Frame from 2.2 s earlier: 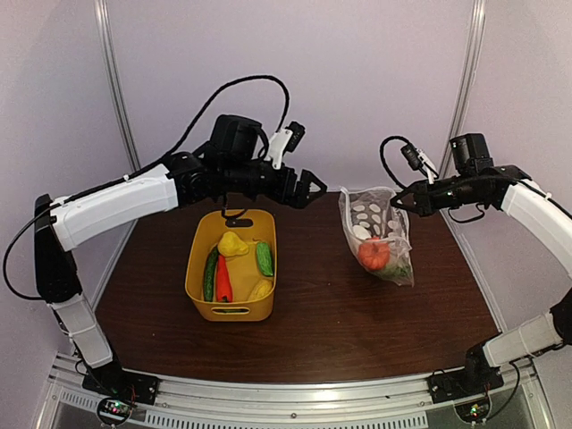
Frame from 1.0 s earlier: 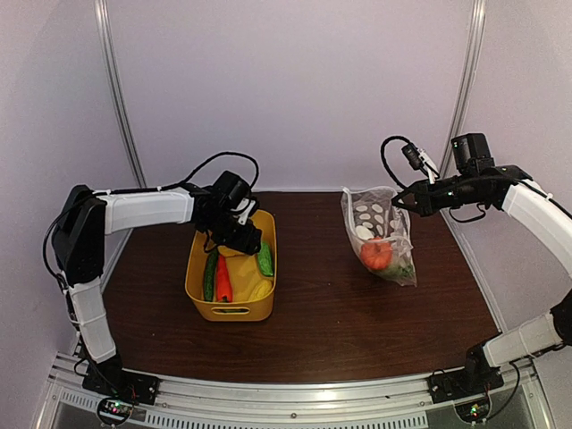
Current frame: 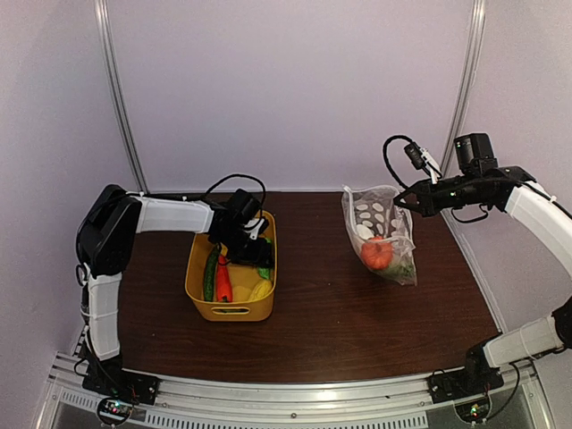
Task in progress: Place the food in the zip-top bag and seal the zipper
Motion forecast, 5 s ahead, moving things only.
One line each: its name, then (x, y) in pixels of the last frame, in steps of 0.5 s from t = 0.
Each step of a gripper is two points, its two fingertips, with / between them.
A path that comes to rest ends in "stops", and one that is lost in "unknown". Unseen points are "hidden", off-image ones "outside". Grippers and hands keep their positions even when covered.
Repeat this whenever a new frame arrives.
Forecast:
light green bumpy gourd: (265, 258) (264, 257) (281, 229) (298, 200) (328, 186) (361, 191) (366, 202) (367, 214) (369, 226) (369, 214) (372, 210)
robot's left gripper: (255, 264)/(272, 265) (256, 264)/(268, 265) (241, 237)/(253, 239) (273, 205)/(284, 207) (336, 187)/(345, 192) (362, 200)/(372, 204) (366, 204)/(377, 208) (374, 221)/(384, 218) (371, 244)/(377, 234) (372, 230)/(378, 219) (374, 223)/(382, 213)

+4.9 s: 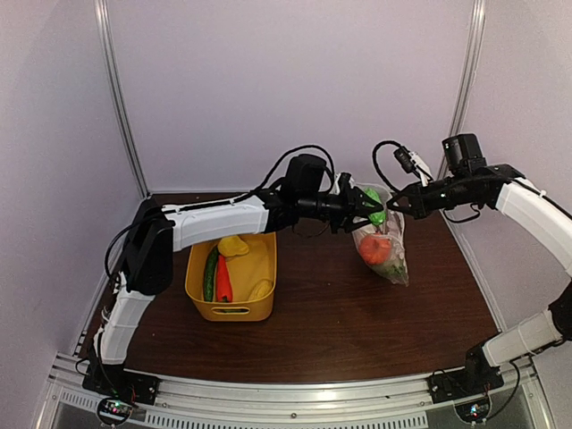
clear dotted zip-top bag: (379, 231) (394, 241) (391, 240) (376, 231) (387, 236) stops
light green bumpy gourd: (373, 206) (369, 228) (375, 232) (358, 232) (372, 233) stops
yellow pear-shaped squash: (232, 245) (232, 245) (232, 245) (232, 245) (232, 245) (232, 245) (232, 245) (232, 245) (232, 245) (235, 241) (242, 220)
small orange pumpkin: (374, 248) (389, 259) (384, 258) (370, 254) (385, 256) stops
white radish with green leaves: (378, 249) (392, 256) (390, 256) (375, 250) (393, 251) stops
robot's left gripper: (375, 221)/(382, 211) (371, 244)/(381, 235) (371, 239)/(388, 228) (362, 199)/(376, 195) (224, 170)/(255, 180) (218, 221)/(244, 233) (214, 227)/(239, 235) (217, 232)/(241, 240) (221, 238)/(243, 245) (227, 238)/(240, 242) (225, 210)/(238, 213)
robot's right gripper: (388, 206)/(388, 206) (386, 204)/(387, 204) (388, 202)/(388, 202) (394, 197)/(394, 197) (395, 199)/(395, 199) stops

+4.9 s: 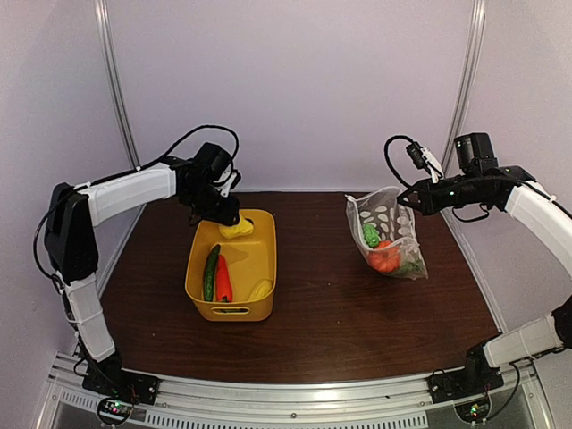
clear dotted zip-top bag: (385, 234) (385, 235) (383, 236) (381, 231) (368, 230) (372, 229) (375, 235) (370, 232) (357, 242) (353, 246) (367, 240)
light green bumpy gourd: (371, 235) (371, 236) (369, 237) (364, 232) (351, 233) (352, 234) hidden hidden (320, 247) (316, 244) (334, 246)
yellow pear-shaped squash: (235, 226) (262, 200) (307, 175) (351, 189) (367, 200) (365, 213) (374, 225) (386, 244) (373, 255) (367, 254) (383, 254)
small orange pumpkin: (384, 256) (385, 257) (382, 259) (379, 253) (366, 254) (367, 251) (369, 258) (365, 256) (345, 263) (338, 264) (357, 262)
white radish with green leaves: (391, 251) (392, 252) (390, 254) (387, 248) (372, 249) (376, 247) (379, 250) hidden (345, 266) (340, 269) (359, 264)
robot's left gripper: (224, 219)/(237, 222) (243, 195)/(255, 197) (294, 168)/(304, 171) (339, 183)/(349, 189) (353, 192)/(364, 201) (350, 208)/(361, 217) (365, 221)/(376, 231) (378, 226)/(395, 245) (350, 221)/(369, 243) (352, 197)/(373, 220) (336, 185)/(363, 196)
robot's right gripper: (399, 200)/(399, 200) (399, 201)/(399, 201) (398, 203)/(398, 203) (392, 196)/(392, 196) (380, 193)/(380, 193) (378, 192)/(378, 192) (375, 191)/(375, 190) (377, 193)/(377, 193) (389, 197)/(389, 197) (387, 198)/(387, 198) (396, 199)/(396, 198)

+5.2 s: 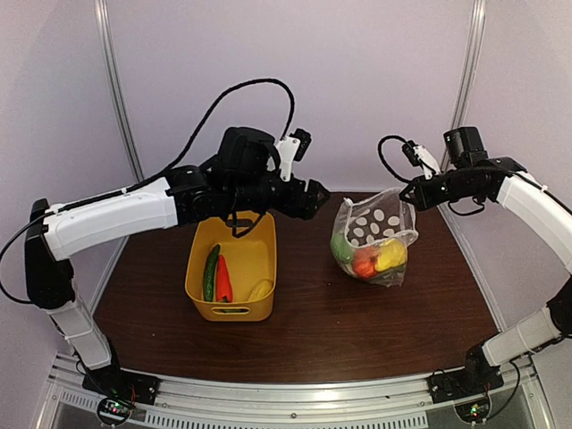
clear dotted zip-top bag: (373, 238) (374, 243) (392, 234) (385, 238) (384, 240) (383, 238) (382, 238) (374, 234) (369, 233) (377, 224) (390, 215)
light green bumpy gourd: (342, 248) (342, 256) (368, 250) (360, 253) (357, 258) (358, 254) (357, 255) (348, 252) (343, 248) (351, 239) (367, 230)
yellow pear-shaped squash: (390, 255) (392, 256) (411, 244) (405, 251) (405, 251) (405, 250) (403, 250) (396, 247) (391, 247) (397, 235) (409, 225)
orange carrot with green leaves: (223, 283) (223, 283) (223, 283) (226, 283) (230, 264) (251, 214) (303, 173) (360, 183) (368, 182) (355, 199) (340, 235)
small orange pumpkin: (366, 262) (368, 265) (392, 252) (383, 258) (382, 261) (382, 259) (381, 260) (372, 258) (366, 256) (375, 245) (390, 232)
white radish with green leaves: (367, 262) (366, 259) (382, 245) (376, 250) (374, 253) (374, 251) (373, 252) (366, 252) hidden hidden (381, 225)
robot's left gripper: (298, 184)/(328, 195) (216, 233)/(237, 240) (214, 271)/(234, 277) (218, 287)/(236, 293) (228, 266)/(241, 270) (240, 214)/(254, 217) (316, 156)/(327, 163) (367, 167)/(378, 175) (369, 167)/(381, 173) (370, 175)/(381, 182) (345, 233)/(353, 232)
robot's right gripper: (401, 197)/(402, 197) (397, 201)/(397, 201) (401, 198)/(401, 198) (401, 199)/(401, 199) (401, 201)/(402, 201) (402, 201)/(402, 200) (394, 192)/(394, 192) (389, 191)/(389, 191) (385, 190)/(385, 190) (393, 183)/(393, 183) (398, 186)/(398, 186)

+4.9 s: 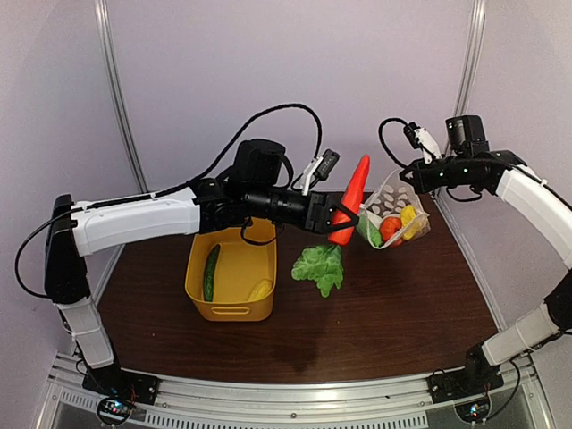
clear dotted zip-top bag: (391, 213) (385, 227) (380, 239) (378, 240) (375, 240) (369, 240) (377, 247) (374, 233) (375, 237) (379, 234) (380, 236)
light green bumpy gourd: (368, 229) (361, 234) hidden hidden hidden hidden hidden (347, 252) (356, 263) hidden (357, 239)
yellow pear-shaped squash: (410, 222) (402, 240) (388, 257) (383, 260) (378, 261) (367, 256) (372, 258) (391, 240) (395, 238) (392, 255) (394, 256)
orange carrot with green leaves: (339, 231) (345, 257) (359, 258) (360, 242) (360, 229) (363, 224) (366, 219) (376, 255) (392, 260) (358, 241) (361, 252)
small orange pumpkin: (391, 231) (384, 238) (375, 246) (374, 245) (373, 243) (366, 240) (366, 244) (371, 245) (376, 247) stops
white radish with green leaves: (382, 224) (377, 231) hidden hidden hidden hidden (368, 265) (363, 249) (364, 249) (375, 236) (373, 240)
robot's left gripper: (349, 220)/(357, 221) (352, 273)/(359, 266) (370, 262)/(376, 250) (359, 244)/(364, 232) (361, 233)/(366, 220) (359, 222)/(370, 210) (349, 216)/(372, 195) (315, 190)/(347, 191) (302, 229)/(315, 261) (327, 231)/(343, 243) (320, 246)/(334, 241)
robot's right gripper: (401, 177)/(401, 177) (390, 204)/(390, 204) (379, 209)/(379, 209) (381, 220)/(381, 220) (377, 225)/(377, 225) (373, 219)/(373, 219) (382, 195)/(383, 195) (392, 190)/(392, 190) (388, 195)/(388, 195) (388, 200)/(388, 200) (386, 203)/(386, 203)

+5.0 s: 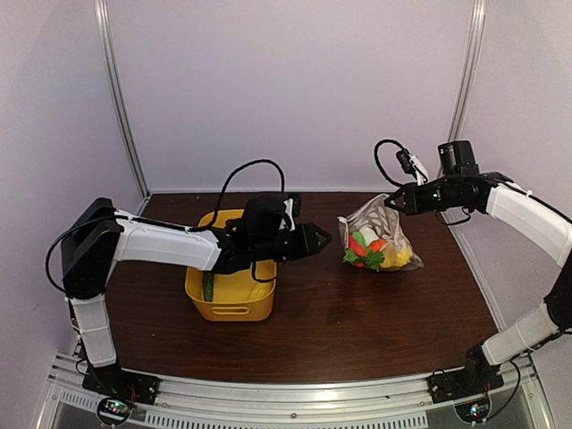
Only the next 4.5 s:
clear dotted zip-top bag: (380, 236) (377, 237) (377, 235) (339, 217) (369, 219) (368, 216) (384, 228) (388, 241) (387, 247) (384, 246)
light green bumpy gourd: (357, 239) hidden (352, 238) (312, 198) (348, 217) (341, 214) (358, 233) (362, 257) (359, 265) (354, 261)
yellow pear-shaped squash: (394, 256) (395, 256) (391, 256) (336, 245) (382, 250) (379, 245) (403, 248) (412, 256) (410, 258) (406, 261)
orange carrot with green leaves: (360, 252) (367, 256) (366, 252) (352, 222) (376, 219) (374, 216) (378, 232) (379, 254) (378, 263) (374, 261)
small orange pumpkin: (378, 249) (375, 253) (373, 251) (318, 225) (364, 239) (358, 237) (382, 250) (393, 263) (390, 264) (385, 265)
white radish with green leaves: (374, 240) (368, 242) (366, 242) (314, 237) (360, 227) (352, 228) hidden hidden hidden hidden
robot's left gripper: (317, 242)/(331, 238) (347, 249)/(360, 244) (347, 241)/(349, 240) (333, 168)/(333, 168) (337, 195)/(340, 194) (348, 186)/(348, 186) (304, 208)/(323, 210) (240, 228)/(265, 235) (213, 260)/(238, 266) (206, 268)/(230, 274)
robot's right gripper: (386, 203)/(386, 203) (385, 202)/(385, 202) (386, 201)/(386, 201) (384, 212)/(385, 212) (389, 196)/(389, 196) (397, 189)/(397, 189) (399, 192)/(399, 192) (403, 197)/(403, 197) (400, 205)/(400, 205) (399, 208)/(399, 208)

